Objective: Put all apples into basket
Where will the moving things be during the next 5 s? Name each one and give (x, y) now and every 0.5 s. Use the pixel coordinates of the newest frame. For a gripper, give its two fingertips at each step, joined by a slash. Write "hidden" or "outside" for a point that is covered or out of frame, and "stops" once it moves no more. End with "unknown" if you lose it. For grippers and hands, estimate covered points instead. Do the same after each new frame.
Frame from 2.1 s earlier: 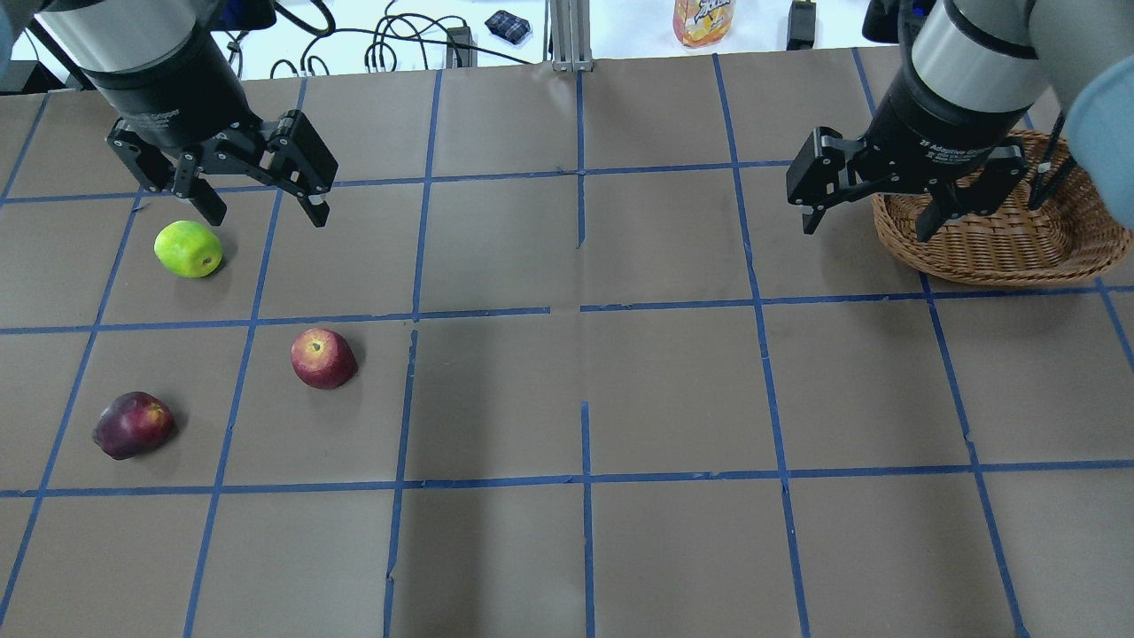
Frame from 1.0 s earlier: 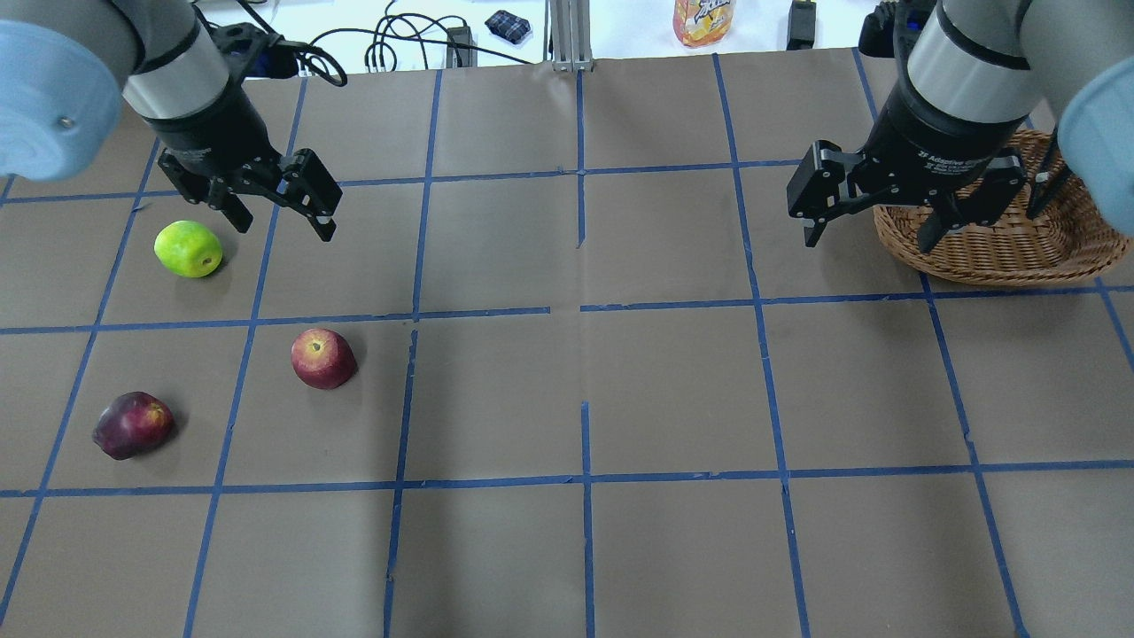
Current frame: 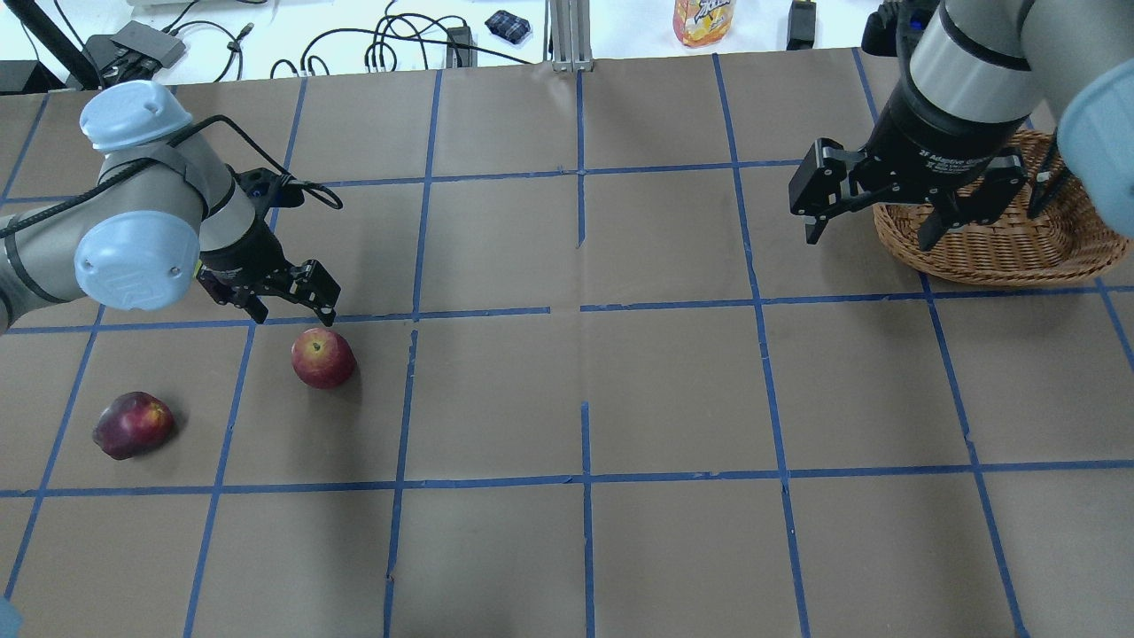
red apple: (323, 358) (323, 358) (323, 358) (356, 341) (420, 307) (517, 290) (562, 290) stops
robot's left gripper: (268, 319)/(330, 321) (272, 336)/(333, 335) (289, 349)/(350, 345) (297, 351)/(350, 347) (362, 309)/(411, 300) (505, 289)/(554, 278) (538, 288)/(594, 276) (450, 249)/(512, 238) (230, 269)/(291, 283) (144, 342)/(187, 374) (85, 381)/(121, 415)
robot's right gripper: (813, 236)/(916, 242) (812, 239)/(914, 246) (827, 235)/(929, 244) (833, 234)/(935, 244) (833, 237)/(936, 247) (831, 239)/(932, 249) (823, 241)/(920, 250) (787, 226)/(875, 236) (663, 226)/(739, 240) (578, 248)/(644, 269) (540, 268)/(601, 287)

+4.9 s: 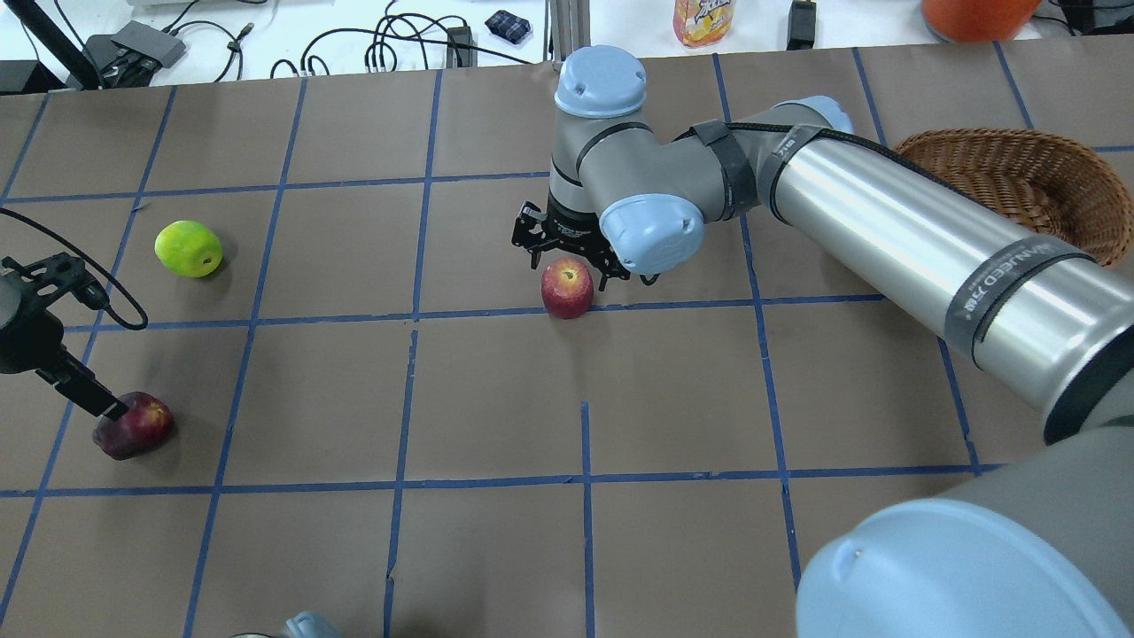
red apple: (567, 287) (567, 287) (606, 259) (650, 227) (761, 201) (961, 181) (1042, 185) (1074, 197) (1070, 206) stops
dark purple-red apple: (133, 425) (133, 425) (179, 404) (231, 380) (332, 357) (500, 335) (557, 311) (563, 282) stops
robot's left gripper: (85, 378)/(122, 413) (103, 394)/(142, 427) (118, 403)/(155, 429) (142, 372)/(185, 392) (330, 334)/(385, 337) (482, 321)/(538, 314) (550, 295)/(604, 285) (536, 272)/(595, 266) (464, 224)/(528, 220) (282, 177)/(342, 186) (187, 200)/(232, 219)
robot's right gripper: (541, 265)/(603, 286) (539, 278)/(597, 298) (543, 283)/(593, 301) (570, 245)/(619, 263) (736, 185)/(794, 198) (941, 177)/(1004, 179) (1031, 191)/(1092, 189) (1052, 202)/(1110, 197) (1047, 203)/(1111, 197) (1033, 194)/(1105, 187) (880, 175)/(957, 174)

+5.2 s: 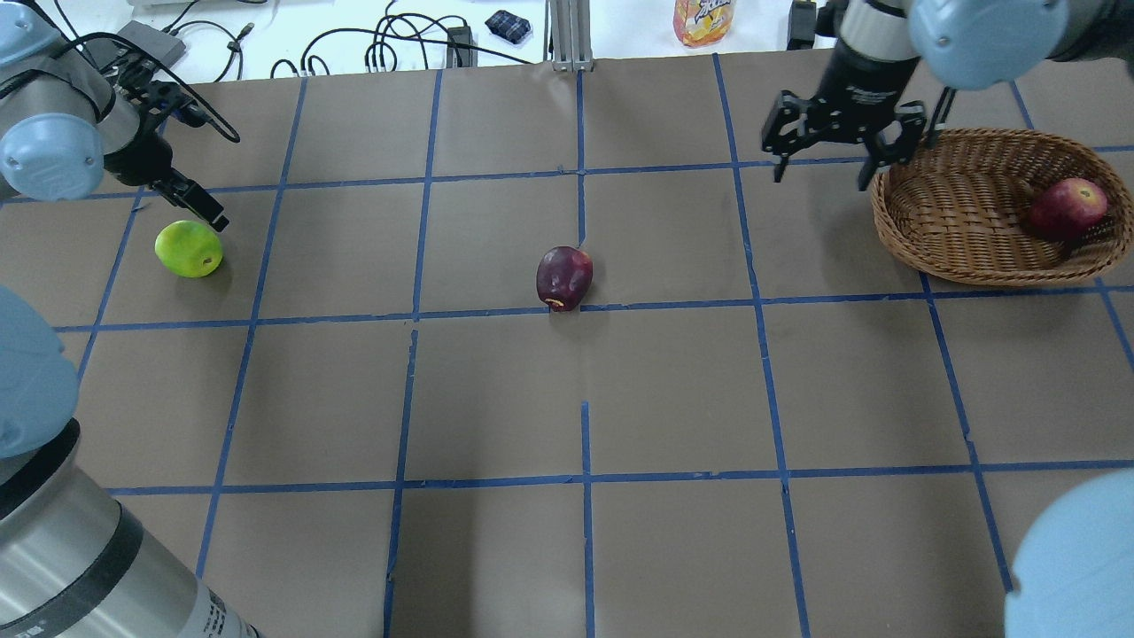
dark purple-red apple: (563, 278) (563, 278) (563, 278) (563, 278) (564, 277) (625, 247) (795, 202) (952, 189) (1004, 198) (1016, 206) (1020, 213)
green apple: (188, 248) (188, 248) (187, 245) (202, 240) (271, 254) (361, 269) (487, 279) (560, 301) (569, 301) stops
robot's left gripper: (180, 201)/(221, 225) (169, 217)/(207, 245) (182, 247)/(213, 268) (194, 241)/(223, 259) (268, 256)/(303, 266) (344, 281)/(384, 280) (484, 279)/(529, 272) (544, 307)/(591, 305) (540, 294)/(601, 291) (481, 247)/(544, 240) (323, 216)/(398, 215)
robot's right gripper: (783, 178)/(860, 186) (622, 208)/(690, 227) (552, 239)/(612, 263) (535, 260)/(592, 283) (537, 273)/(590, 294) (575, 252)/(623, 269) (762, 195)/(821, 209) (921, 192)/(983, 195) (973, 202)/(1030, 198) (989, 223)/(1042, 216) (993, 220)/(1059, 213)

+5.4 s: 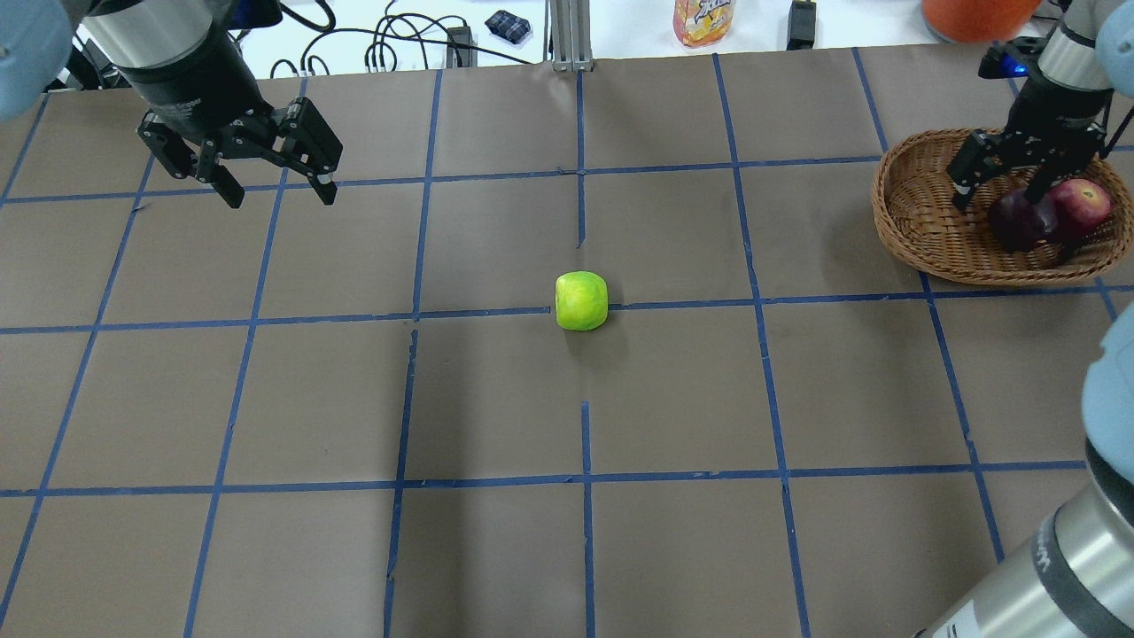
green apple: (581, 301) (581, 301) (581, 301) (581, 301) (581, 301) (581, 301) (581, 296) (657, 247) (766, 233) (880, 225) (981, 220)
robot's left gripper: (245, 203)/(330, 200) (242, 207)/(328, 203) (239, 207)/(326, 203) (237, 199)/(324, 193) (241, 199)/(329, 192) (238, 191)/(326, 185) (238, 184)/(326, 177) (255, 179)/(338, 172) (265, 175)/(347, 167) (264, 171)/(346, 163) (257, 171)/(340, 163)
robot's right gripper: (959, 206)/(1027, 200) (770, 200)/(842, 204) (632, 225)/(702, 231) (567, 249)/(632, 250) (554, 274)/(618, 273) (553, 294)/(615, 294) (561, 297)/(608, 298) (620, 250)/(670, 254) (837, 209)/(891, 206) (949, 213)/(1000, 204) (954, 225)/(1003, 216)

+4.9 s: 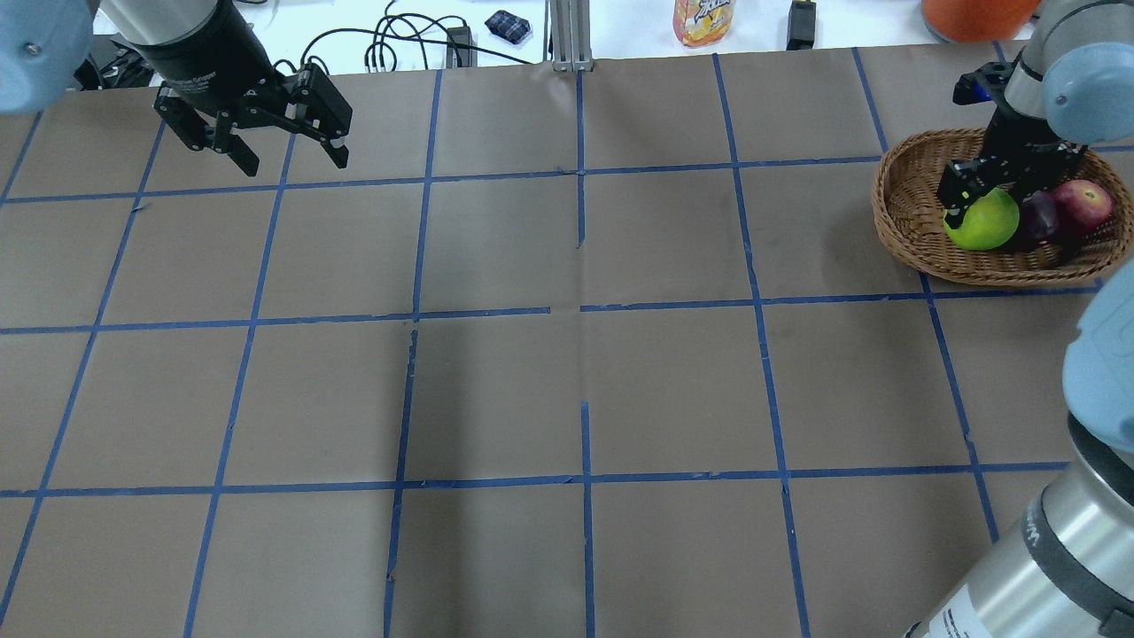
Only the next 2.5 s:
green apple: (982, 218) (974, 229) (965, 235) stops
robot's left gripper: (259, 170)/(342, 162) (259, 194)/(347, 182) (274, 217)/(368, 208) (219, 216)/(314, 206) (229, 198)/(318, 184) (213, 180)/(306, 168)
robot's right gripper: (955, 223)/(1004, 214) (951, 223)/(1012, 211) (960, 203)/(1028, 192) (887, 172)/(968, 171) (803, 180)/(898, 182) (800, 217)/(899, 221)

